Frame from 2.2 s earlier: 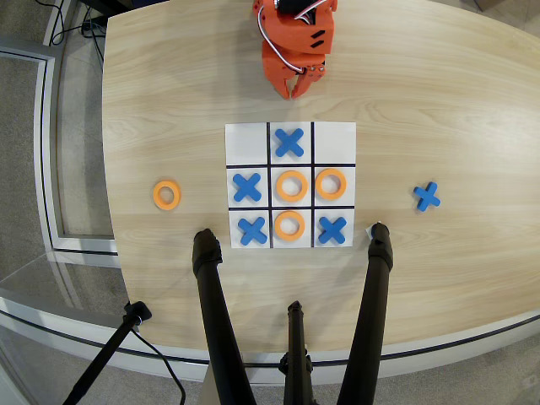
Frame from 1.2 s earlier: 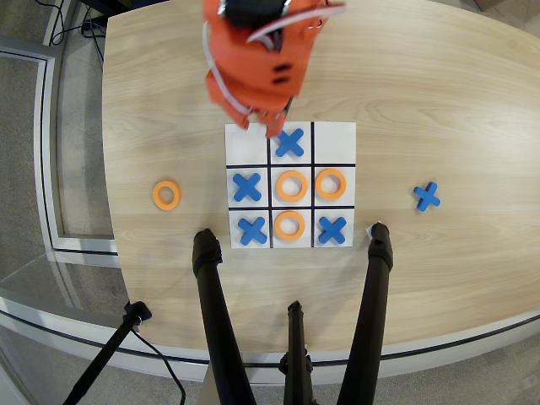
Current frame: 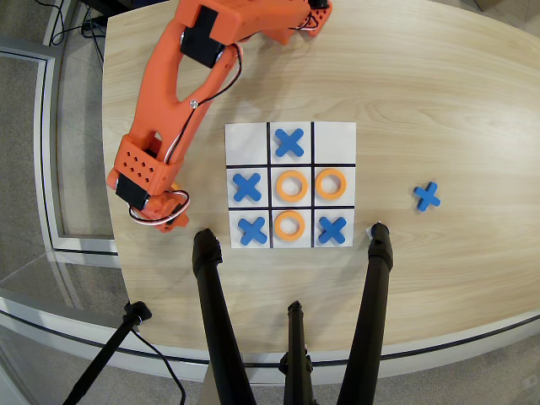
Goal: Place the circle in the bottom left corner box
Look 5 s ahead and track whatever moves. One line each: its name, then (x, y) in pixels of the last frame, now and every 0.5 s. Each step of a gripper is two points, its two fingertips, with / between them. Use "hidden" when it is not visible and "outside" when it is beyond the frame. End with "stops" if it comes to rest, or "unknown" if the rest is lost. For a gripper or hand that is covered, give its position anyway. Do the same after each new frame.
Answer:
orange ring: (166, 195) hidden hidden hidden hidden hidden (176, 201) hidden hidden hidden (334, 135)
gripper: (169, 214)/(156, 202) (171, 210)/(159, 198) (194, 201)/(181, 189) (192, 221)/(179, 209) (200, 206)/(187, 196) (194, 196)/(180, 187) (180, 204)/(170, 197) (180, 203)/(178, 202) (192, 205)/(189, 203) (311, 123)/(307, 122) (361, 128)/(357, 128)

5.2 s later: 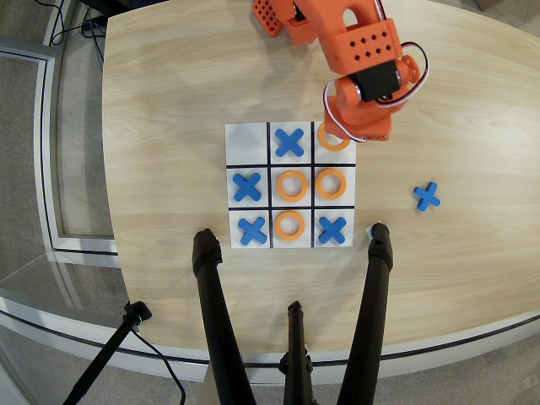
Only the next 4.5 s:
gripper: (355, 135)/(352, 134) (350, 135)/(347, 135) (352, 140)/(349, 140) (357, 152)/(341, 151) (348, 108)/(328, 110) (312, 108)/(304, 108) (281, 99)/(281, 99) (204, 26)/(204, 26) stops

